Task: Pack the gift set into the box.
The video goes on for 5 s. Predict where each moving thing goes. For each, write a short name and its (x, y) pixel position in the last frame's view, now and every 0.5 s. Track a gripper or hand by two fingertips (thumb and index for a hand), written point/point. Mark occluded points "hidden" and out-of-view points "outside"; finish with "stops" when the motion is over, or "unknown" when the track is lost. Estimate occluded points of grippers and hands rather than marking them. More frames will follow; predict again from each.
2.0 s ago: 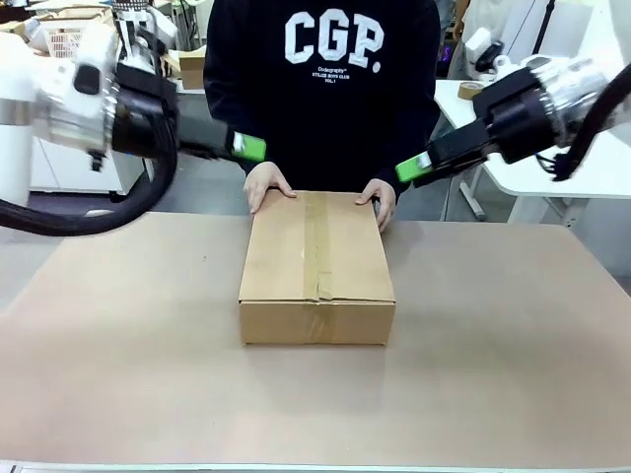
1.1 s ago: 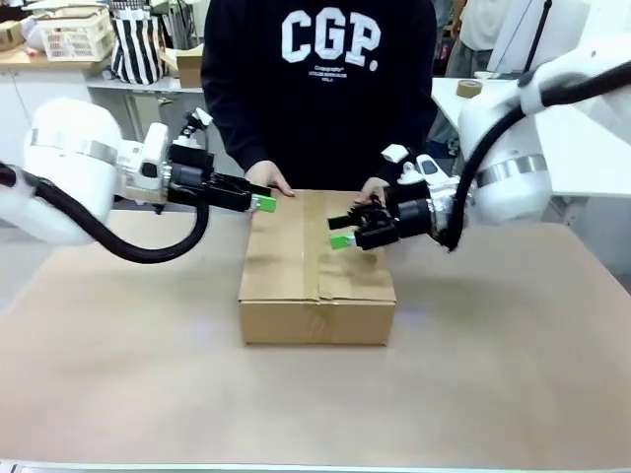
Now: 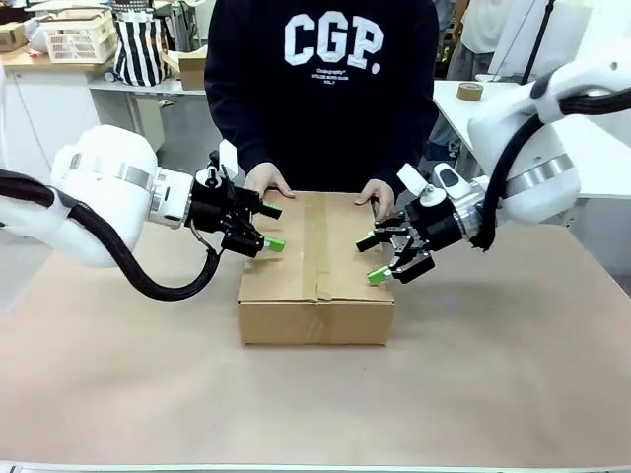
hand on the left: (294, 197)/(252, 213) (294, 197)/(252, 213) (294, 197)/(252, 213) (294, 197)/(252, 213) (294, 197)/(252, 213) (294, 197)/(252, 213) (293, 197)/(252, 213) (301, 195)/(270, 209) (317, 191)/(304, 200) outside (449, 78)/(448, 83)
hand on the right: (356, 203)/(378, 224) (356, 203)/(378, 224) (356, 203)/(378, 224) (356, 203)/(378, 224) (357, 204)/(378, 224) (357, 204)/(378, 224) (356, 203)/(378, 224) (356, 198)/(373, 213) (360, 190)/(366, 195) (377, 194)/(375, 200) (387, 190)/(385, 198)
robot's left gripper: (284, 245)/(282, 212) (282, 260)/(283, 234) (281, 260)/(283, 234) (286, 263)/(287, 234) stops
robot's right gripper: (359, 250)/(369, 278) (348, 240)/(354, 265) (333, 237)/(336, 261) (335, 236)/(337, 261) (343, 237)/(345, 261) (348, 234)/(351, 257) stops

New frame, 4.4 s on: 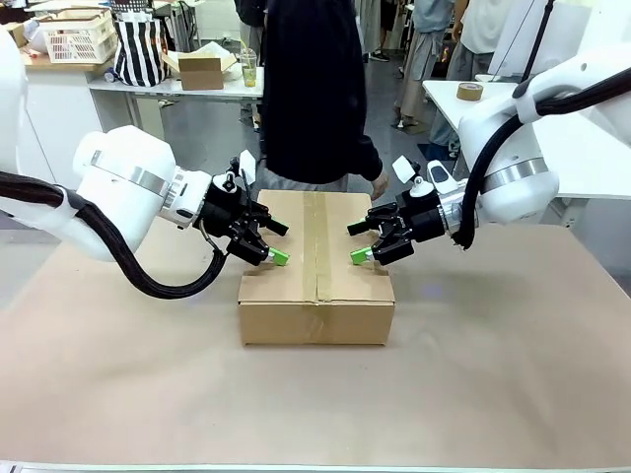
roll of brown packing tape: (470, 92) (470, 92) (472, 90) (436, 85) (375, 78) (357, 103) (339, 129) (328, 158) (327, 194) (324, 205) (326, 207)
hand on the left: outside (446, 76)/(444, 83) (460, 88)/(466, 84) (431, 85)/(441, 89) (373, 72)/(385, 96) (357, 117)/(367, 138) (342, 162)/(349, 180) (330, 225)/(333, 240) (325, 315)/(322, 328) (320, 339)/(314, 352) (321, 336)/(301, 372)
hand on the right: (375, 195)/(373, 200) (387, 190)/(385, 198) outside outside (382, 77)/(386, 99) (358, 92)/(369, 114) (335, 106)/(351, 129) (323, 132)/(340, 152) (326, 172)/(339, 188) (322, 185)/(338, 201) (326, 185)/(340, 199)

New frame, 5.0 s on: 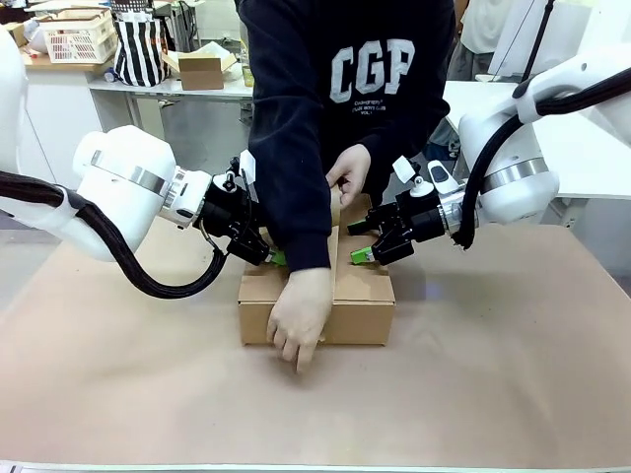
roll of brown packing tape: (326, 207) (322, 206) (321, 193) (321, 187) (318, 176) (318, 167) (316, 165) (319, 163) (317, 176) stops
hand on the left: (321, 336)/(301, 372) (319, 140)/(313, 169) (320, 169)/(305, 190) (333, 181)/(327, 215) (344, 221)/(330, 258) (343, 226)/(330, 262) (345, 230)/(331, 262) (347, 232)/(331, 261) (347, 234)/(332, 259) (343, 221)/(330, 244) (334, 195)/(326, 218)
hand on the right: (326, 185)/(340, 199) (322, 183)/(339, 198) (321, 174)/(336, 190) (319, 162)/(334, 179) (314, 152)/(331, 169) (310, 146)/(330, 161) (311, 145)/(328, 159) (314, 150)/(331, 161) (315, 158)/(330, 172) (315, 165)/(330, 180) (313, 169)/(330, 183)

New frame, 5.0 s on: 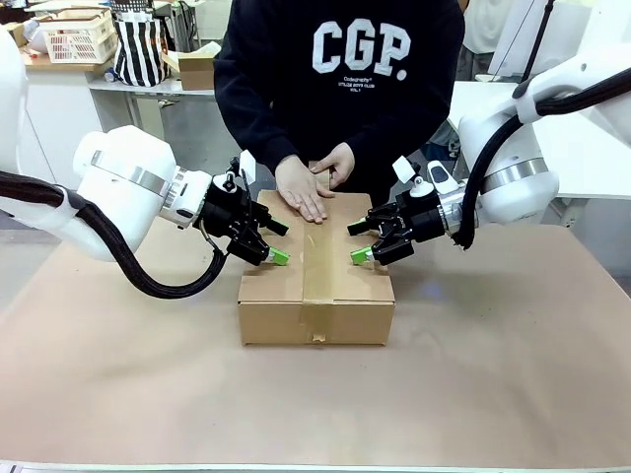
roll of brown packing tape: (318, 179) (318, 180) (315, 180) (318, 181) (338, 179) hidden hidden hidden hidden hidden hidden
hand on the left: (334, 195)/(326, 218) (323, 198)/(326, 212) (320, 198)/(326, 212) (319, 198)/(326, 213) (328, 187)/(329, 200) outside outside outside outside outside outside
hand on the right: (313, 169)/(330, 183) (313, 174)/(328, 187) (305, 166)/(324, 182) (310, 166)/(328, 182) (329, 162)/(346, 177) (385, 183)/(390, 194) (396, 191)/(400, 200) (396, 201)/(402, 210) (396, 213)/(404, 220) (398, 219)/(405, 225) (400, 220)/(407, 226)
robot's left gripper: (287, 261)/(288, 232) (287, 261)/(288, 232) (287, 261)/(288, 232) (287, 261)/(288, 232) (287, 261)/(288, 232) (287, 261)/(288, 232) (287, 261)/(288, 232) (287, 261)/(288, 232) (269, 258)/(274, 237) (121, 211)/(150, 225) (58, 206)/(93, 232)
robot's right gripper: (348, 234)/(351, 257) (348, 234)/(351, 257) (348, 234)/(351, 257) (348, 234)/(351, 257) (348, 234)/(351, 257) (348, 234)/(351, 257) (348, 234)/(351, 257) (348, 234)/(351, 257) (366, 230)/(373, 247) (523, 231)/(547, 219) (591, 234)/(612, 211)

